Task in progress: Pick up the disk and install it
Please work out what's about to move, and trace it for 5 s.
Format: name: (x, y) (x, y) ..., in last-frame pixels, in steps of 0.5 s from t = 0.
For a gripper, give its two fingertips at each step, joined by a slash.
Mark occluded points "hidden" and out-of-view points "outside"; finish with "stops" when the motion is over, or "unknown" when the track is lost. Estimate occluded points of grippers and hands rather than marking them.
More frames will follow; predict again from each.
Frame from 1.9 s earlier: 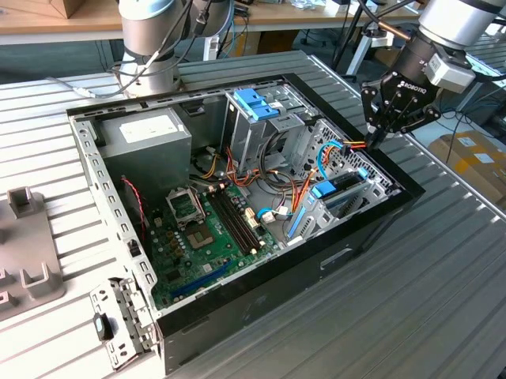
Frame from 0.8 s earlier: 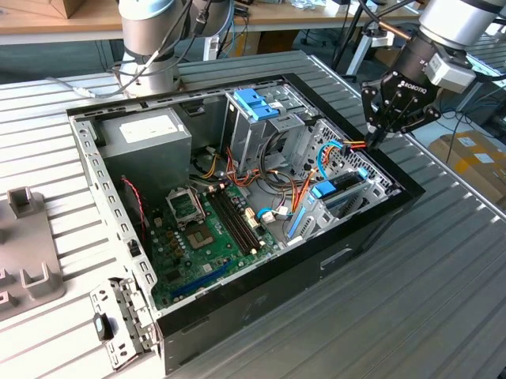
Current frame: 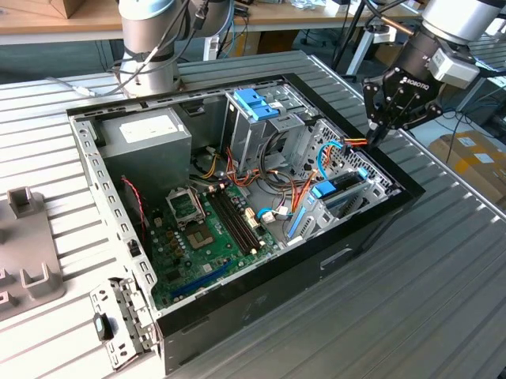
power connector with multicolored wires: (361, 142) (359, 142) (358, 142) (356, 142) (355, 142) (353, 142) (351, 143) (349, 144) (347, 144) stops
gripper: (372, 137)/(376, 138) (372, 136)/(377, 137) (371, 136)/(376, 137) (369, 137)/(374, 138) (367, 138)/(371, 139) (365, 138)/(369, 140) (363, 139)/(367, 140) (361, 140)/(366, 141) (360, 140)/(364, 142) stops

